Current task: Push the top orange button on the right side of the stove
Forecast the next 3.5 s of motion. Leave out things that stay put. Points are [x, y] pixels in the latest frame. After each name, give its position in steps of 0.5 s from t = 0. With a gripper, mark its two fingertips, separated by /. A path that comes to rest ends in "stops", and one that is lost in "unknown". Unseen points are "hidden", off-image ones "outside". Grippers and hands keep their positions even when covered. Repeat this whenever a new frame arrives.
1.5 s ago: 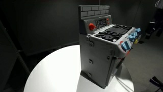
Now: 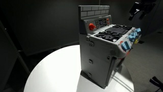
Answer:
black robot gripper: [130, 20]/[140, 19] [120, 19]/[129, 19] [114, 20]/[123, 20] [111, 20]/[121, 20] [108, 21]/[117, 21] [110, 20]/[120, 21] [120, 19]/[130, 19] [132, 20]/[142, 19]

